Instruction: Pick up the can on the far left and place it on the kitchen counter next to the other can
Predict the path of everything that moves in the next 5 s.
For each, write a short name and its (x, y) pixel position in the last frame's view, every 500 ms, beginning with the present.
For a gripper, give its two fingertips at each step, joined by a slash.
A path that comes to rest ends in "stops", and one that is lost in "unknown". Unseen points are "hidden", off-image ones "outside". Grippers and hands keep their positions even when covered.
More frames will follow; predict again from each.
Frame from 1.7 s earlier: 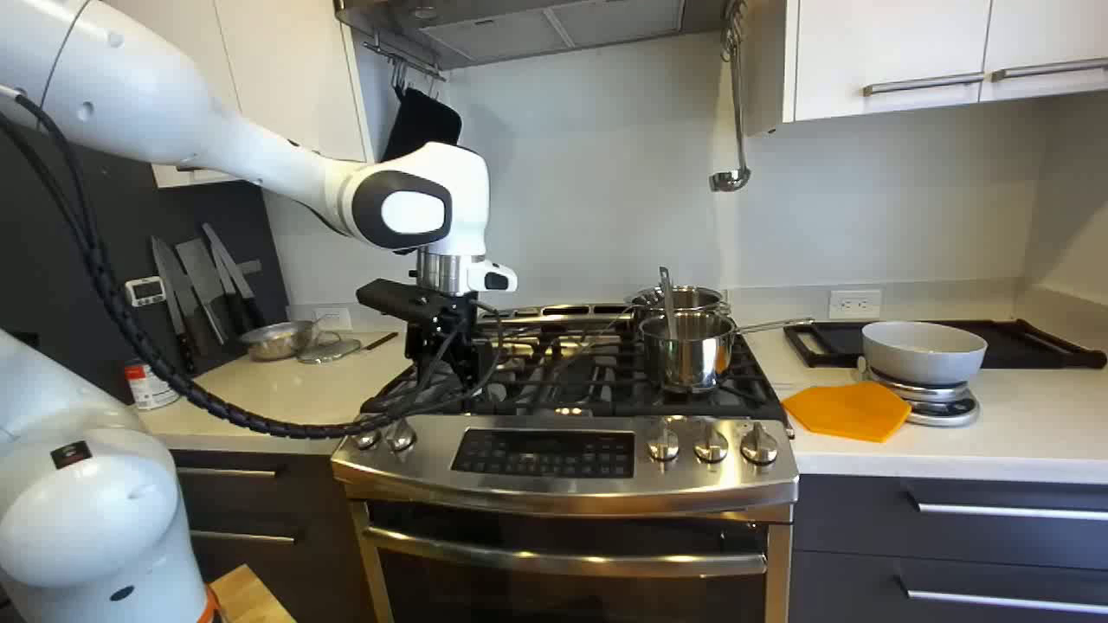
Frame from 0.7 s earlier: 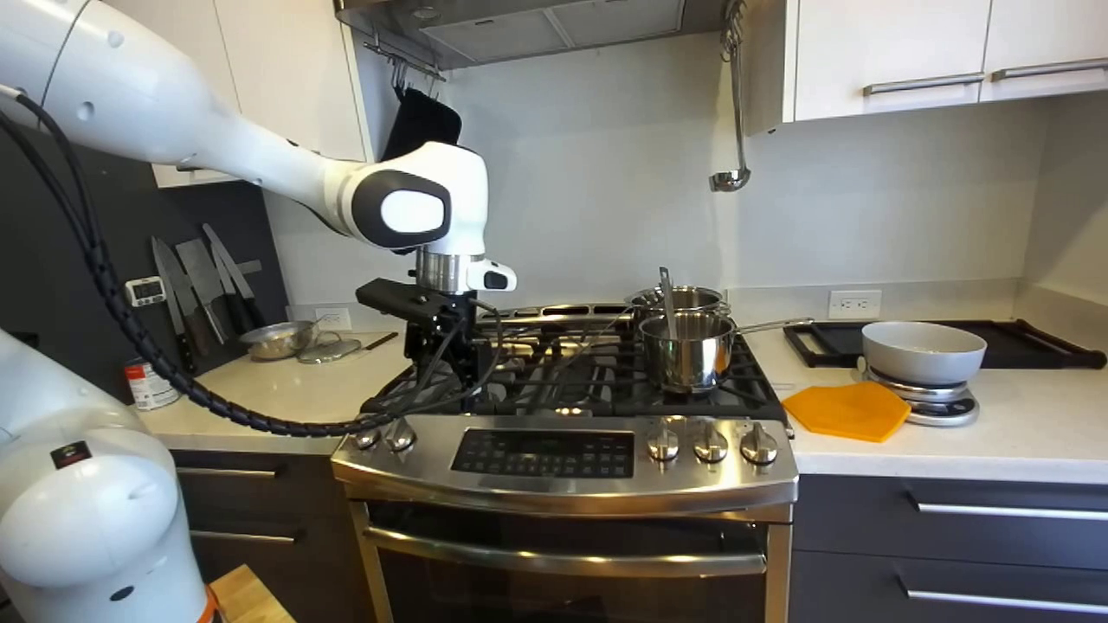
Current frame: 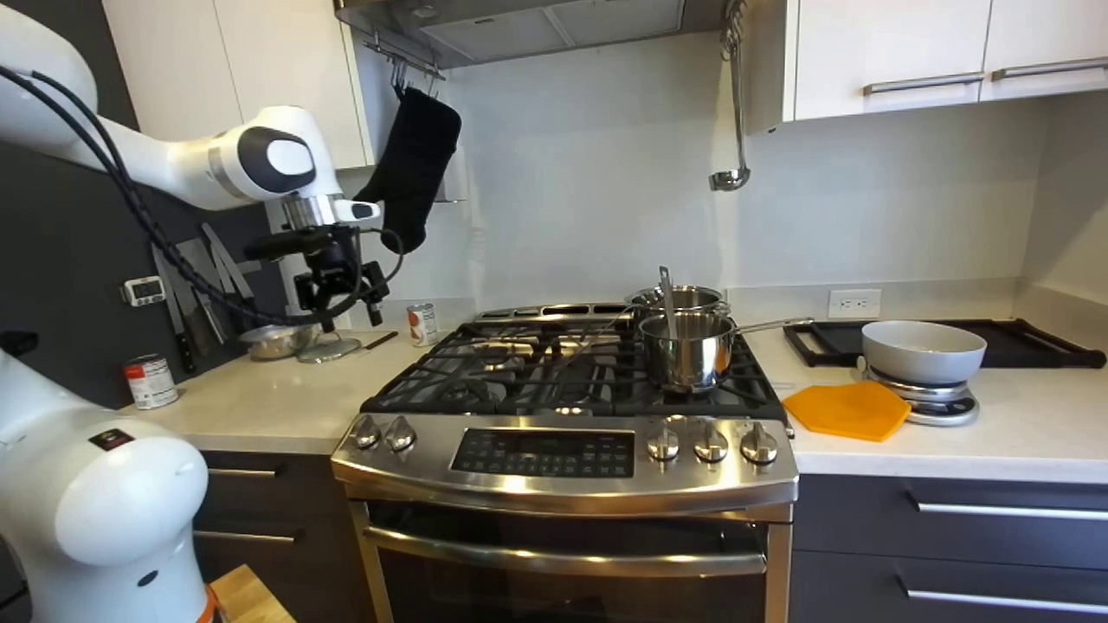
gripper: (381, 327)/(337, 334) (299, 285)/(252, 305) (279, 273)/(233, 293) (280, 273)/(234, 292) (256, 304)/(209, 321) (223, 315)/(185, 336) (205, 315)/(171, 336) (199, 325)/(164, 344) (192, 337)/(160, 356) (186, 342)/(158, 362) (176, 353)/(149, 370)

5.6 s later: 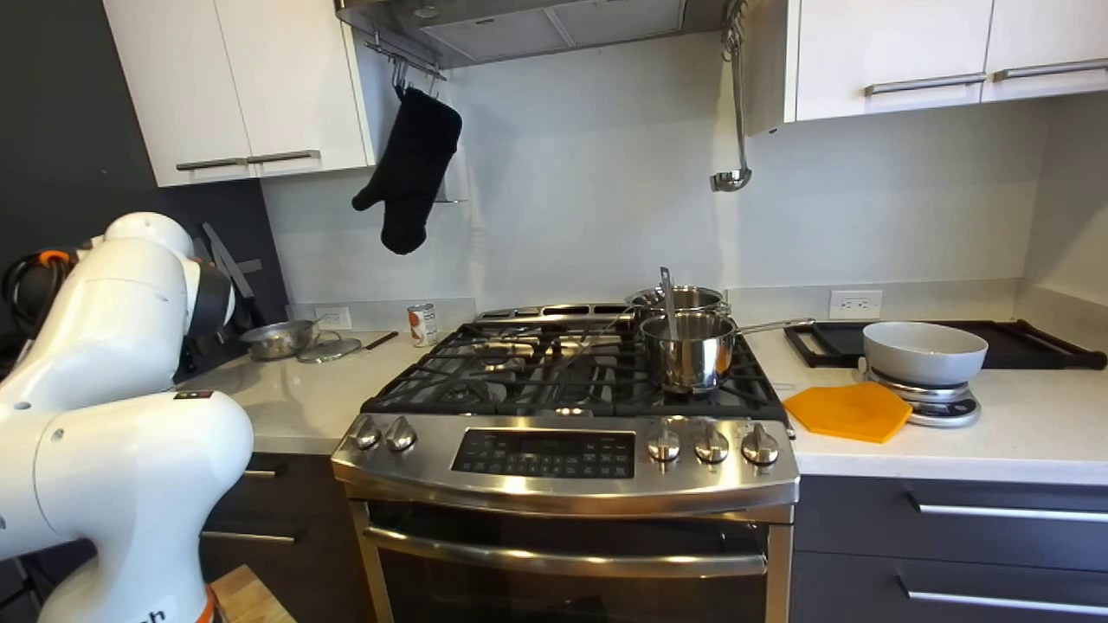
red and white can: hidden hidden hidden hidden (158, 365) (163, 368) (179, 363) (200, 354) (244, 338) (320, 315) (348, 311)
gripper: (169, 357)/(145, 375) (162, 363)/(141, 377) (167, 360)/(144, 373) (173, 332)/(143, 346) (176, 349)/(138, 360) (185, 351)/(142, 359) (196, 356)/(152, 363) (202, 357)/(159, 362) (264, 321)/(228, 320) (337, 302)/(309, 298) (382, 299)/(359, 297)

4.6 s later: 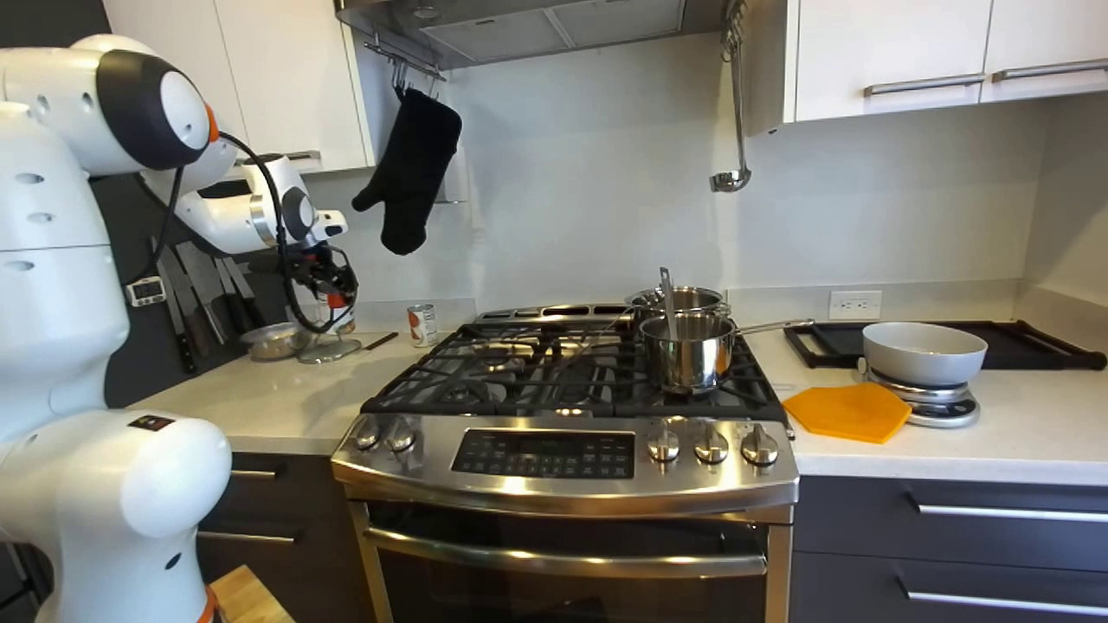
red and white can: (336, 310) (352, 311) (367, 313) (388, 318) (402, 323) (403, 325) (402, 329) (405, 331) stops
gripper: (350, 302)/(323, 298) (384, 299)/(362, 297) (385, 303)/(364, 301) (392, 308)/(371, 306) (412, 313)/(392, 312) (409, 319)/(387, 320) (416, 322)/(392, 324) (420, 327)/(396, 329) (421, 326)/(397, 329) (419, 322)/(391, 325) (405, 336)/(379, 336)

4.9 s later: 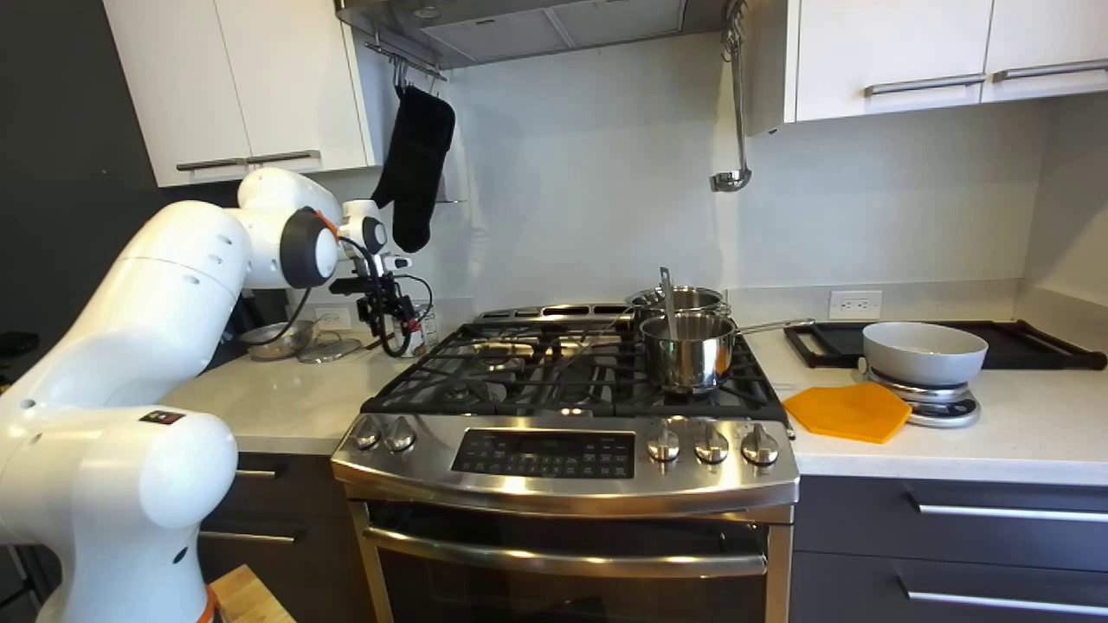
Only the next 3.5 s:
gripper: (407, 335)/(379, 336) (405, 338)/(391, 338) (404, 334)/(404, 334) (410, 331)/(410, 331) (405, 339)/(405, 339) (380, 344)/(380, 344) (376, 344)/(364, 344) (371, 343)/(338, 341)

